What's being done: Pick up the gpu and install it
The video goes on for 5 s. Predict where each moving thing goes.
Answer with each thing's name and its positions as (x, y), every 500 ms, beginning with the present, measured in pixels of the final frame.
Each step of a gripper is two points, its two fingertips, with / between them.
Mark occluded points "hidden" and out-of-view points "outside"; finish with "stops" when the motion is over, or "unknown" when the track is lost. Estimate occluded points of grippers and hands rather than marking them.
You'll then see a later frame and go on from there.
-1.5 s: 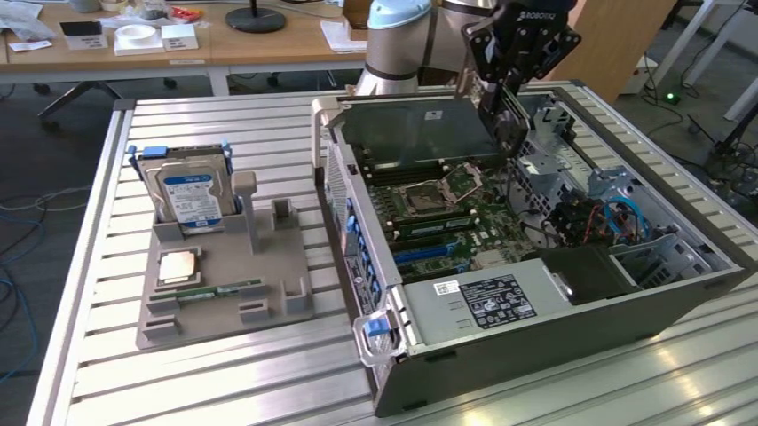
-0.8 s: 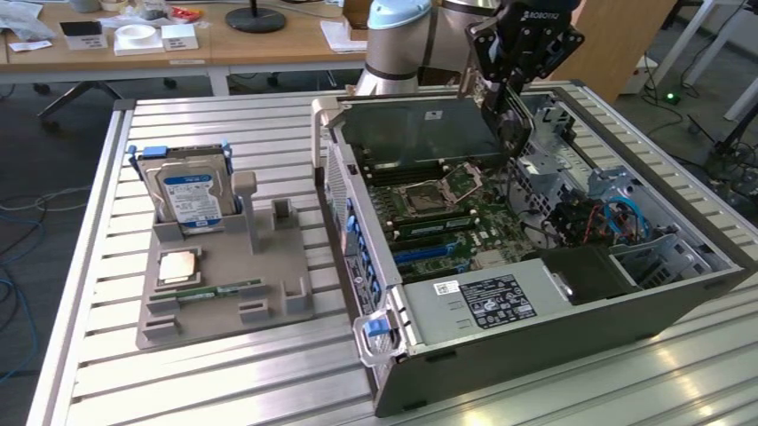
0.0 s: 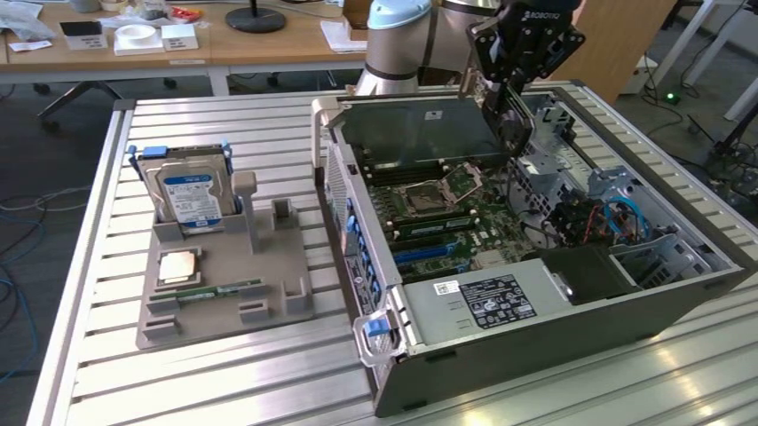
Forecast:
graphics card: (497, 110) (500, 110) (502, 109) (504, 109) (507, 109) (509, 109) (511, 109) stops
gripper: (506, 106)/(493, 106) (507, 105)/(494, 106) (507, 105)/(494, 106) (511, 105)/(499, 106) (513, 105)/(500, 105) (514, 105)/(501, 105) (517, 105)/(505, 105) stops

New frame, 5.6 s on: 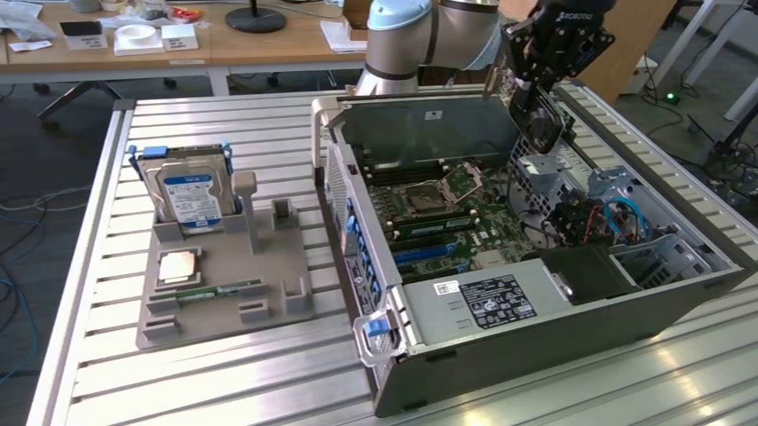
gripper: (534, 103)/(522, 104) (541, 103)/(530, 104) (547, 105)/(535, 105) stops

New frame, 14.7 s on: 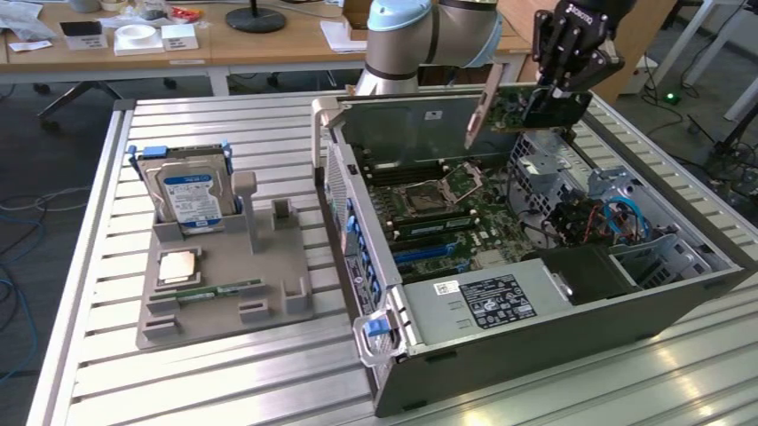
graphics card: (531, 108) (529, 109) (528, 110) (526, 111) (526, 111) (525, 111) (521, 111) (516, 113) (510, 115) (505, 117) (500, 120)
gripper: (538, 102)/(545, 110) (538, 103)/(545, 110) (537, 103)/(544, 111) (534, 105)/(541, 112) (533, 105)/(540, 113) (533, 105)/(540, 113) (530, 105)/(537, 113) (521, 106)/(528, 114) (515, 107)/(522, 115) (511, 109)/(518, 117) (506, 114)/(513, 122)

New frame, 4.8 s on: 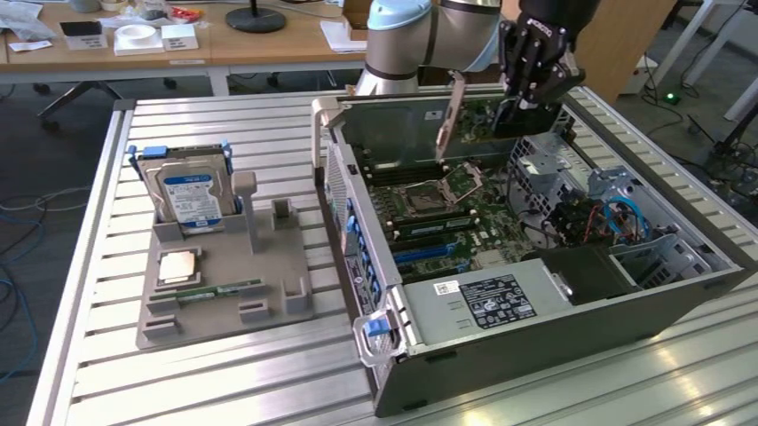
graphics card: (501, 118) (500, 121) (498, 124) (497, 127) (496, 130) (493, 134) (488, 137) (484, 141) (480, 145) (478, 148) (476, 151)
gripper: (507, 113)/(514, 121) (506, 114)/(513, 122) (506, 115)/(512, 123) (503, 121)/(510, 129) (501, 125)/(508, 133) (500, 126)/(506, 134) (493, 127)/(499, 135) (488, 132)/(494, 140) (484, 138)/(490, 146) (481, 143)/(487, 151) (480, 145)/(485, 153)

